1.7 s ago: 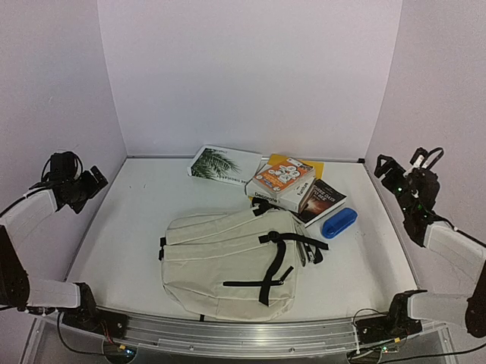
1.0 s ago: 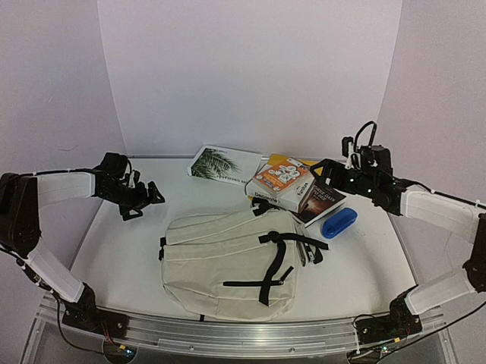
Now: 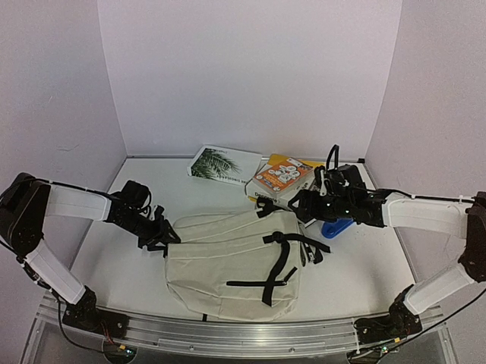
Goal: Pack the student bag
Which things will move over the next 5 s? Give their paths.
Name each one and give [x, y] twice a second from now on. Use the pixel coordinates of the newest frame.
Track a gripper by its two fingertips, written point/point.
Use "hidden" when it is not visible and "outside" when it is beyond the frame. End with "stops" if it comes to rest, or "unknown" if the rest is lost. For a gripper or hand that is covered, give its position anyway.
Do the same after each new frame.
cream backpack with black straps: [233, 264] [194, 225] [156, 187] [155, 145] [183, 176] [195, 213] [195, 213] [195, 213] [198, 216] [203, 222] [207, 228]
robot's left gripper: [171, 247]/[179, 241] [164, 224]/[166, 223] [119, 152]/[122, 152] [143, 117]/[145, 118] [189, 172]/[191, 174] [205, 202]/[221, 201] [153, 200]/[173, 188] [138, 220]/[158, 205] [144, 222]/[159, 211] [138, 217]/[155, 205] [136, 218]/[156, 203]
robot's right gripper: [289, 204]/[310, 209] [299, 192]/[320, 198] [304, 187]/[326, 194] [302, 190]/[324, 196] [300, 188]/[322, 195] [290, 185]/[313, 191] [261, 206]/[281, 211] [237, 221]/[254, 224] [236, 227]/[246, 229] [242, 235]/[243, 235] [266, 233]/[276, 233]

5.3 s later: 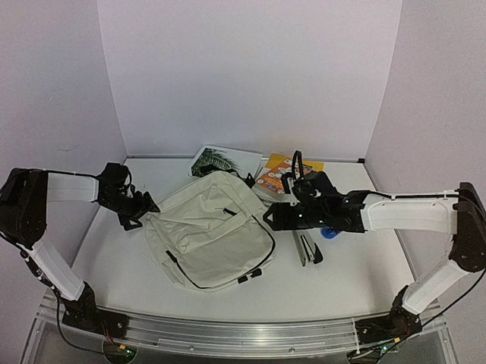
cream backpack with black straps: [210, 231] [215, 230] [220, 228] [225, 228] [225, 228] [224, 228] [224, 229] [224, 229] [226, 226] [222, 219] [221, 218]
orange paperback book: [284, 177] [287, 176] [290, 175] [292, 174] stops
white Decorate book: [283, 188] [286, 187] [289, 185] [292, 184] stops
robot's left gripper: [141, 224]/[158, 210] [146, 234]/[159, 224] [160, 223]/[160, 222] [167, 216]/[168, 216] [167, 216]/[168, 216] [167, 216]/[168, 216] [165, 216]/[166, 216] [164, 217]/[164, 217] [165, 218]/[165, 218] [166, 210]/[166, 210] [158, 214]/[171, 205]
robot's right gripper: [264, 218]/[282, 218] [235, 228]/[252, 224] [200, 246]/[213, 241] [188, 245]/[199, 241] [184, 245]/[192, 242] [189, 245]/[190, 244] [193, 249]/[193, 249] [198, 252]/[198, 252] [205, 263]/[205, 263] [209, 272]/[209, 272] [209, 273]/[215, 271]

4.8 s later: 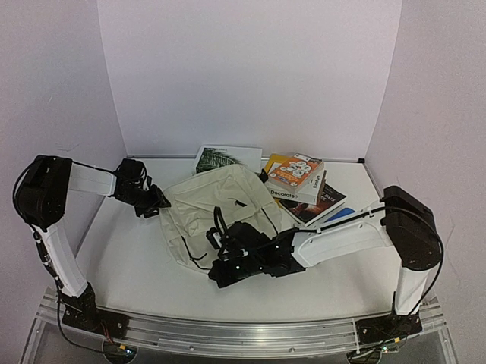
robot's left gripper: [161, 211]/[169, 205] [152, 224]/[168, 212] [157, 230]/[171, 217] [163, 231]/[174, 221] [169, 227]/[170, 226] [171, 222]/[171, 221] [168, 217]/[168, 216] [158, 221]/[171, 210] [170, 235]/[185, 224] [164, 245]/[182, 237] [187, 245]/[206, 234]
robot's right gripper: [211, 275]/[211, 275] [203, 243]/[215, 242] [202, 252]/[214, 252] [195, 255]/[204, 256] [196, 257]/[196, 257] [198, 258]/[198, 258] [212, 263]/[212, 263] [211, 260]/[211, 260] [207, 265]/[207, 265] [207, 265]/[207, 265] [213, 268]/[213, 268]

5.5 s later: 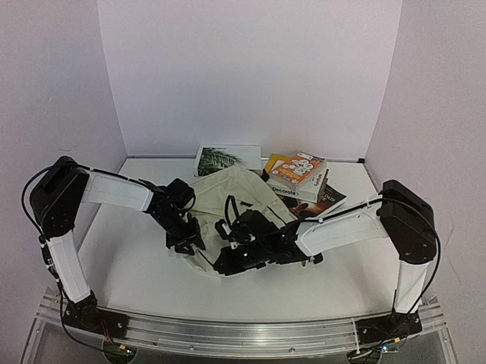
cream backpack with black straps: [232, 221] [232, 220] [220, 220] [211, 219] [209, 219] [209, 219] [209, 219] [209, 220] [209, 220] [206, 221] [197, 223]
robot's left gripper: [194, 253]/[204, 249] [197, 250]/[197, 250] [190, 249]/[190, 249] [180, 245]/[180, 245] [177, 223]/[195, 219] [230, 225]/[251, 229] [239, 234]/[256, 240] [248, 239]/[251, 239] [249, 241]/[249, 241] [244, 248]/[244, 248] [231, 254]/[232, 254]
robot's right gripper: [215, 268]/[215, 268] [232, 252]/[232, 252] [254, 244]/[254, 244] [272, 236]/[272, 236] [267, 229]/[267, 229] [267, 225]/[267, 225] [268, 223]/[268, 223] [272, 223]/[272, 223] [275, 215]/[275, 215] [273, 210]/[273, 210] [258, 214]/[258, 214]

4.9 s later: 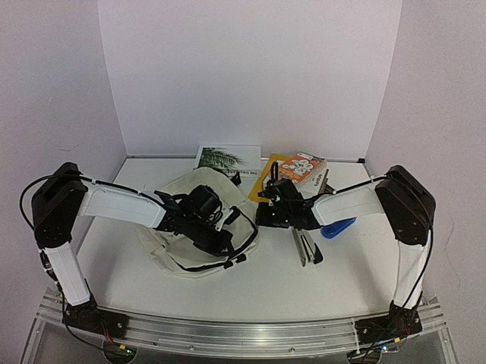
cream backpack with black straps: [197, 223] [196, 223] [195, 223] [194, 224] [195, 226] [196, 226] [195, 226] [197, 230] [198, 232] stops
robot's left gripper: [232, 254]/[233, 254] [233, 229]/[249, 236] [241, 229]/[253, 234] [248, 237]/[249, 237] [248, 239]/[249, 239] [246, 238]/[247, 239] [243, 236]/[243, 236] [250, 243]/[250, 243] [252, 248]/[253, 248] [250, 245]/[250, 246] [226, 220]/[227, 220]
robot's right gripper: [260, 215]/[260, 215] [253, 212]/[253, 212] [256, 211]/[256, 211] [255, 213]/[255, 213] [248, 212]/[248, 212] [246, 215]/[246, 215] [250, 202]/[250, 202] [244, 211]/[244, 211] [240, 206]/[240, 206] [239, 198]/[239, 198] [245, 165]/[266, 171]

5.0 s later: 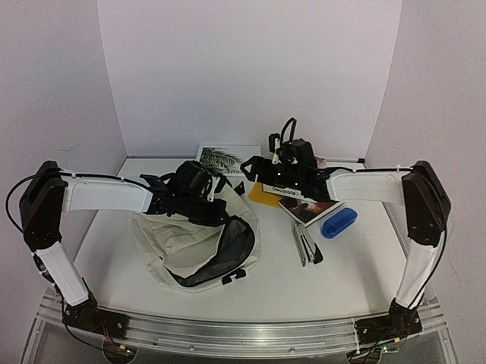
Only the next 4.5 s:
cream backpack with black straps: [197, 235] [197, 235] [198, 233] [199, 228] [202, 224] [204, 224] [204, 225] [204, 225] [204, 225] [203, 220]
robot's left gripper: [228, 220]/[228, 220] [217, 217]/[218, 217] [213, 209]/[213, 210] [181, 184]/[181, 184] [172, 175]/[173, 175] [180, 184]/[180, 184] [176, 192]/[195, 186] [177, 203]/[200, 199] [178, 215]/[184, 212] [167, 208]/[168, 208]
robot's right gripper: [243, 167]/[263, 173] [257, 210]/[271, 216] [245, 245]/[252, 248] [259, 232]/[259, 232] [268, 213]/[268, 213] [269, 214]/[275, 216] [255, 225]/[270, 229] [249, 232]/[263, 236] [252, 236]/[258, 238] [261, 236]/[261, 236]

